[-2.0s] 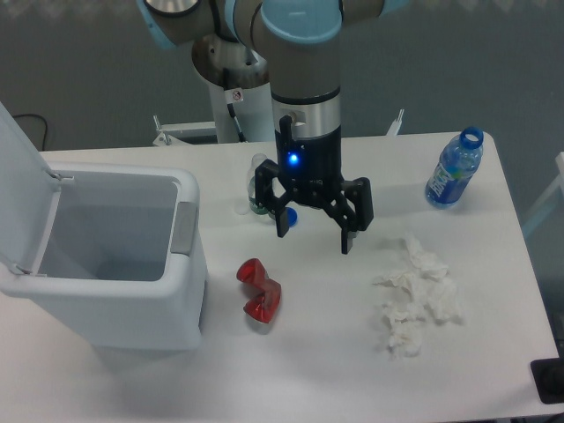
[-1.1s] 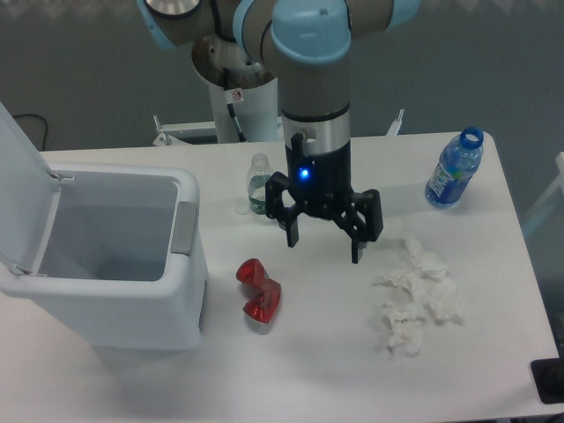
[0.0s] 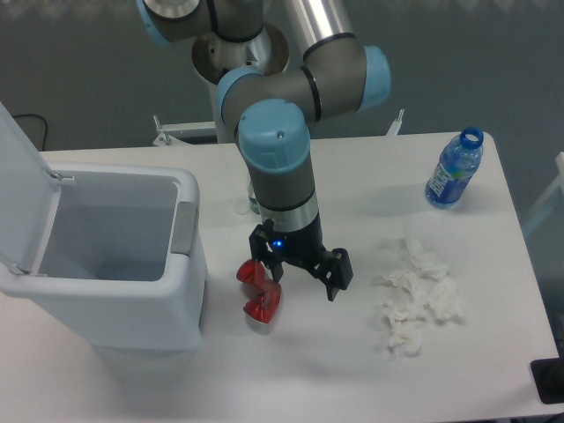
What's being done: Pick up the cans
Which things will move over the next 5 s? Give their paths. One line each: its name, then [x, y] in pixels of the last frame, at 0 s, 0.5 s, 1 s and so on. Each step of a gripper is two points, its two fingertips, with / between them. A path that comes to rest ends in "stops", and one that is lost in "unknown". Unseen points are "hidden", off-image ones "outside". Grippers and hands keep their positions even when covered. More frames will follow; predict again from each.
gripper: [330, 296]/[280, 278] [311, 307]/[263, 289] [314, 309]/[263, 293] [312, 314]/[264, 299] [307, 312]/[259, 297] [300, 316]/[254, 300] [297, 318]/[251, 302] [291, 321]/[246, 304] [290, 321]/[246, 304] [292, 322]/[249, 304] [308, 321]/[264, 303]

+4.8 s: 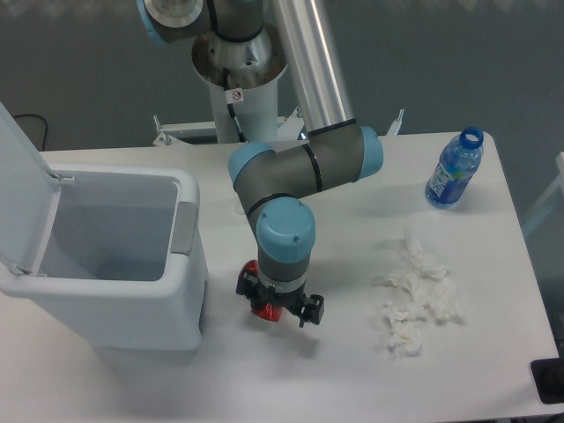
crushed red can: [264, 291] [264, 292] [264, 292] [264, 292] [264, 292] [265, 292] [265, 292] [265, 292] [266, 292] [267, 292] [277, 294]
gripper: [300, 321]/[256, 304] [304, 320]/[260, 302] [304, 321]/[259, 304] [302, 322]/[259, 305] [299, 324]/[256, 306] [298, 323]/[257, 306] [296, 324]/[259, 309] [296, 319]/[257, 303] [293, 319]/[257, 304] [290, 318]/[261, 307] [297, 323]/[268, 311]

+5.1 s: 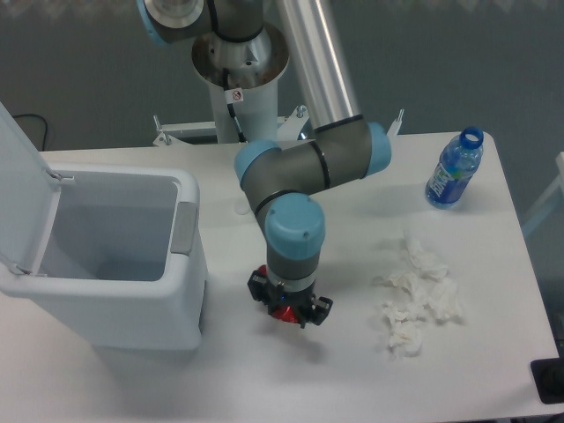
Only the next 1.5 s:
crushed red can: [279, 294] [314, 279] [349, 263] [376, 251]
gripper: [298, 323]/[269, 312] [350, 315]/[318, 299] [393, 293]/[359, 275] [403, 282]/[368, 266]

